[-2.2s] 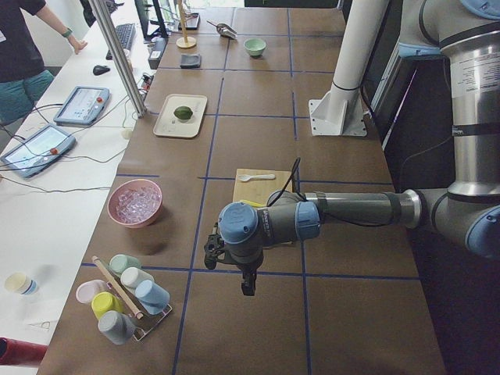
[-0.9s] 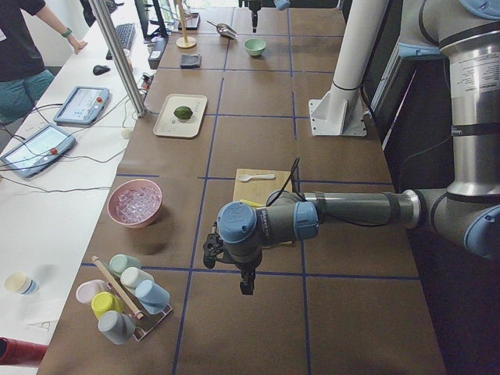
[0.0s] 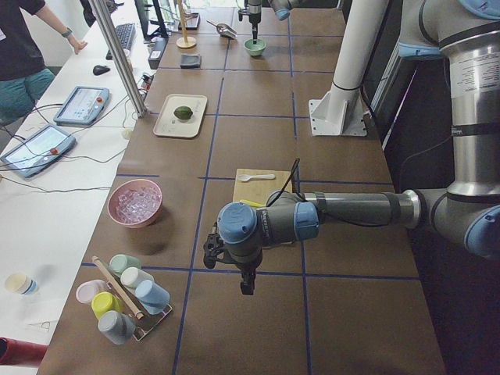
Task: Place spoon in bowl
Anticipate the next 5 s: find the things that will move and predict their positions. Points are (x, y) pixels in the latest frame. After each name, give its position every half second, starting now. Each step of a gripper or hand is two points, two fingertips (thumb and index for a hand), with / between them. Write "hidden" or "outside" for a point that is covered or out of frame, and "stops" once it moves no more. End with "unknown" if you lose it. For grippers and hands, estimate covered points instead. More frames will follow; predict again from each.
light green bowl: (255, 47) (249, 50) (243, 52) (238, 64) (243, 86) (249, 107) stops
person's hand: (86, 42)/(77, 53) (86, 42)/(77, 53) (86, 42)/(77, 53) (86, 42)/(77, 53) (86, 42)/(77, 53) (86, 42)/(77, 53) (86, 42)/(77, 53) (86, 42)/(77, 53) (71, 48)/(70, 54) (55, 54)/(62, 56) (53, 55)/(59, 58)
robot's left gripper: (251, 287)/(254, 258) (252, 287)/(255, 258) (252, 288)/(255, 258) (251, 287)/(254, 257) (251, 286)/(254, 256) (252, 286)/(255, 256) (252, 286)/(255, 256) (250, 285)/(253, 255) (248, 281)/(252, 252) (242, 275)/(247, 246) (217, 259)/(227, 233)
robot's right gripper: (257, 41)/(257, 36) (256, 40)/(256, 39) (249, 43)/(249, 43) (240, 55)/(240, 55) (250, 83)/(250, 82) (255, 100)/(255, 100) (256, 102)/(256, 102) (254, 102)/(256, 98) (242, 83)/(247, 76) (231, 51)/(233, 44) (241, 23)/(238, 16)

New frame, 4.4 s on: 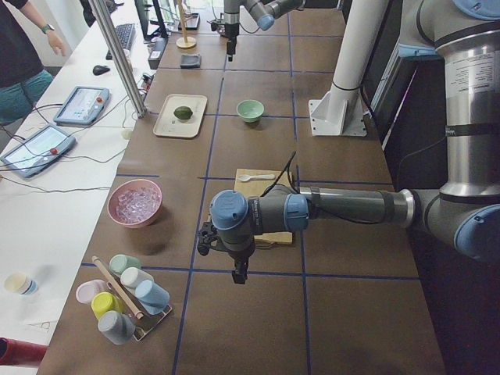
person's hand: (56, 53)/(63, 55) (54, 54)/(60, 57) (51, 56)/(56, 59) (49, 57)/(53, 61) (53, 59)/(57, 63) (57, 60)/(61, 64) (56, 64)/(60, 68) (49, 69)/(54, 74) (43, 74)/(47, 81) (43, 75)/(47, 81) (48, 72)/(52, 78)
robot's left gripper: (244, 277)/(249, 249) (223, 264)/(232, 237) (211, 253)/(223, 227) (217, 217)/(225, 195) (237, 188)/(239, 168) (247, 183)/(247, 165) (250, 184)/(250, 168) (255, 185)/(256, 169) (257, 183)/(258, 171) stops
robot's right gripper: (232, 60)/(235, 53) (237, 31)/(235, 24) (250, 8)/(247, 1) (258, 3)/outside stops

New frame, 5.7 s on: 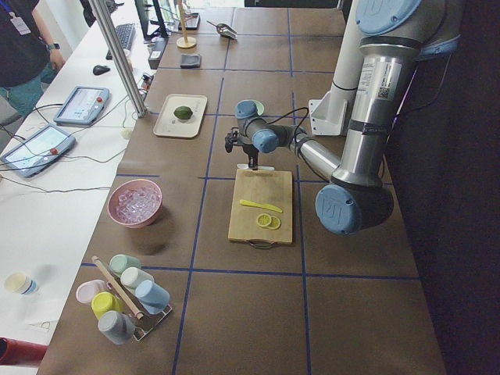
white plastic spoon: (255, 167) (256, 139) (257, 112) (257, 111) (256, 112) hidden hidden (256, 112) stops
person's hand: (54, 69)/(59, 73) (48, 68)/(51, 73) (42, 67)/(44, 74) (33, 39)/(33, 48) (24, 10)/(22, 20) (34, 27)/(34, 36) (45, 48)/(47, 54) (46, 57)/(50, 61) (52, 56)/(58, 59) (60, 52)/(67, 54) (68, 48)/(76, 48)
robot's left gripper: (256, 171)/(256, 169) (252, 141)/(252, 138) (257, 114)/(257, 111) (258, 107)/(259, 104) (256, 110)/(258, 97) (250, 118)/(254, 104) (238, 148)/(246, 133) (228, 196)/(237, 177) (235, 256)/(241, 231) (240, 263)/(244, 235) (238, 260)/(242, 231)

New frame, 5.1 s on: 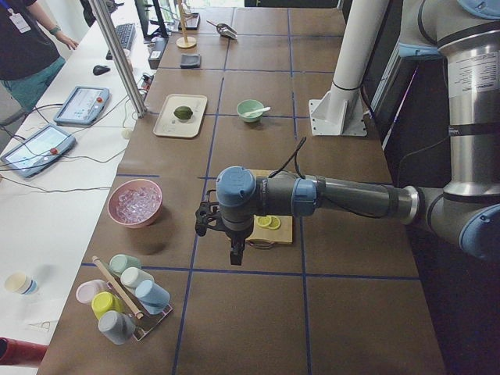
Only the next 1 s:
person's hand: (70, 48)/(77, 48) (68, 47)/(71, 50) (65, 47)/(65, 52)

